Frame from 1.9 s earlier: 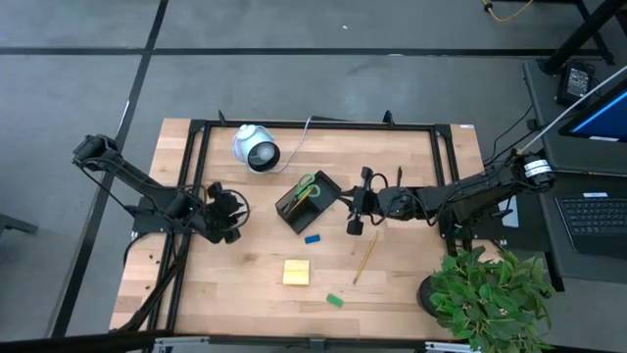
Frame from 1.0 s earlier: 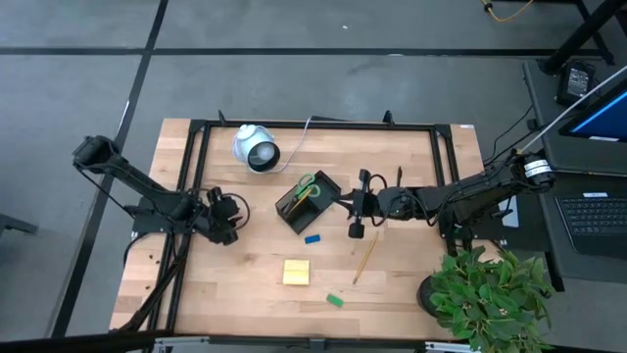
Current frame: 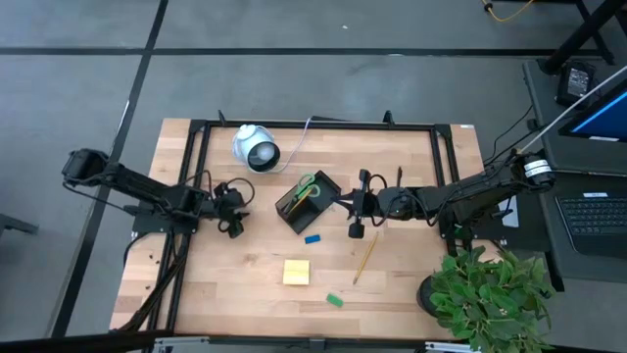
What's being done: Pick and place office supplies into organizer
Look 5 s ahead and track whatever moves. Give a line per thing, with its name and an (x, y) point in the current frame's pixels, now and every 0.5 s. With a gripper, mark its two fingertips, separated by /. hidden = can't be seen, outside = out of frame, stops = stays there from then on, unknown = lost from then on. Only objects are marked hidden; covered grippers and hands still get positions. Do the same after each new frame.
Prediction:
robot's left gripper: (246, 206)/(248, 214) (248, 205)/(250, 213) (249, 207)/(250, 214) (249, 210)/(250, 213) (254, 209)/(255, 212) (258, 204)/(259, 208) (264, 195)/(265, 199) (268, 197)/(268, 202) (283, 213)/(283, 217) (306, 227)/(307, 231) (318, 226)/(319, 230)
robot's right gripper: (331, 199)/(331, 199) (331, 199)/(331, 199) (331, 199)/(331, 199) (331, 199)/(331, 199) (331, 199)/(331, 199) (331, 199)/(331, 198) (331, 199)/(331, 198) (330, 197)/(330, 196) (335, 192)/(335, 191) (337, 199)/(337, 199) (340, 212)/(340, 212)

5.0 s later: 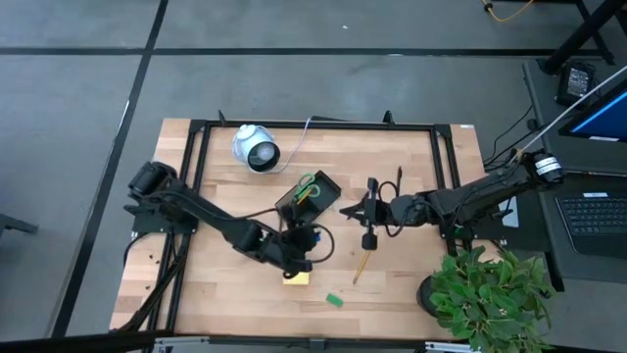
robot's left gripper: (318, 226)/(319, 230) (312, 215)/(313, 219) (310, 215)/(312, 218) (306, 211)/(307, 215) (305, 213)/(307, 217) (305, 214)/(307, 218) (304, 212)/(307, 217) (319, 219)/(321, 224) (315, 228)/(317, 234) (307, 259)/(308, 266) (302, 280)/(302, 287)
robot's right gripper: (340, 212)/(340, 212) (341, 214)/(341, 213) (341, 214)/(341, 213) (341, 214)/(341, 213) (341, 214)/(341, 213) (341, 214)/(341, 213) (341, 214)/(341, 213) (341, 214)/(341, 213) (343, 222)/(343, 221) (345, 234)/(345, 234) (346, 235)/(346, 234)

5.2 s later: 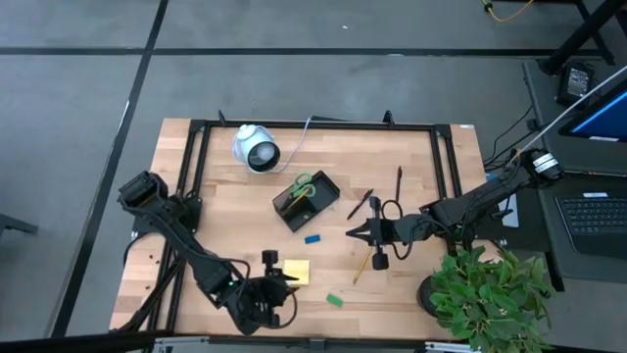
robot's left gripper: (299, 279)/(299, 286) (296, 280)/(296, 287) (299, 292)/(299, 299) (302, 298)/(302, 305) (294, 289)/(294, 296) (294, 286)/(292, 297) (289, 281)/(288, 290) (292, 278)/(289, 287) (294, 279)/(290, 287) (297, 274)/(293, 281) (299, 271)/(295, 278)

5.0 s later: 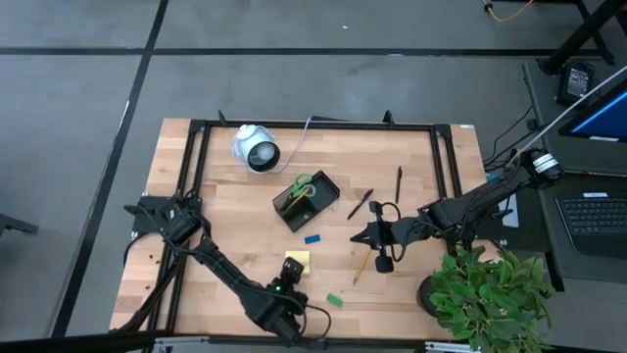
yellow sticky note pad: (297, 263) (297, 262) (297, 261) (297, 260) (298, 262) (300, 264) (309, 259) (319, 246) (323, 242) stops
robot's left gripper: (299, 271)/(295, 278) (300, 266)/(297, 273) (300, 265)/(297, 273) (296, 261)/(294, 269) (294, 266)/(294, 267) (295, 267)/(295, 267) (302, 264)/(302, 264) (314, 253)/(314, 253) (317, 248)/(317, 249) stops
robot's right gripper: (351, 241)/(351, 240) (351, 241)/(351, 240) (351, 241)/(351, 240) (351, 241)/(351, 240) (351, 241)/(351, 240) (351, 241)/(351, 240) (348, 251)/(347, 250) (349, 260)/(349, 259) (341, 269)/(341, 268) (335, 269)/(333, 260) (332, 258)/(330, 248)

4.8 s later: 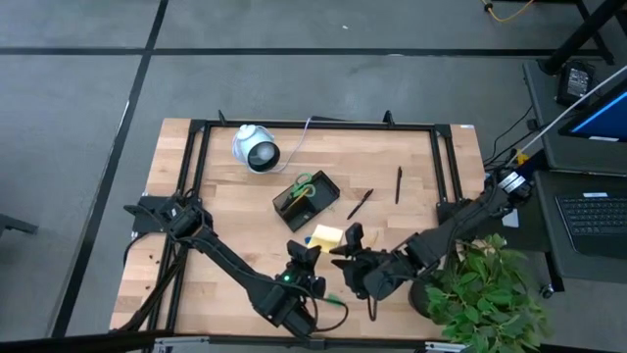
yellow sticky note pad: (325, 239) (326, 241) (326, 242) (326, 236) (324, 220) (326, 200) (329, 194) (328, 184) (330, 179) (333, 182) (334, 185)
robot's left gripper: (319, 247)/(319, 247) (320, 247)/(320, 248) (321, 245)/(321, 246) (312, 241)/(312, 244) (299, 242)/(300, 245) (292, 235)/(293, 237) (273, 215)/(273, 215) (265, 208)/(265, 208) (273, 207)/(273, 207) stops
robot's right gripper: (332, 261)/(331, 251) (331, 255)/(329, 245) (330, 249)/(330, 248) (330, 246)/(329, 244) (328, 224)/(328, 222) (329, 201)/(329, 199) (335, 196)/(335, 195) (334, 183)/(334, 181) (332, 174)/(332, 173) (335, 176)/(335, 175) (338, 185)/(337, 183)

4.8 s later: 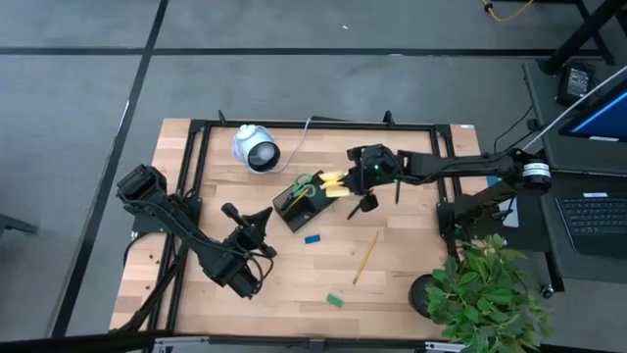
yellow sticky note pad: (335, 184) (333, 185) (328, 188) stops
robot's left gripper: (272, 207)/(272, 207) (272, 208)/(272, 208) (273, 207)/(273, 207) (274, 203)/(274, 203) (274, 202)/(274, 202) (274, 201)/(274, 201) (274, 202)/(274, 202) (274, 202)/(274, 202) (267, 200)/(267, 200) (265, 225)/(265, 225) (274, 224)/(274, 224)
robot's right gripper: (339, 183)/(338, 182) (338, 184)/(338, 183) (332, 189)/(331, 187) (327, 191)/(326, 189) (325, 189)/(324, 188) (326, 191)/(324, 186) (325, 190)/(322, 183) (330, 179)/(328, 171) (334, 183)/(333, 176) (333, 189)/(331, 183) (331, 192)/(330, 185)

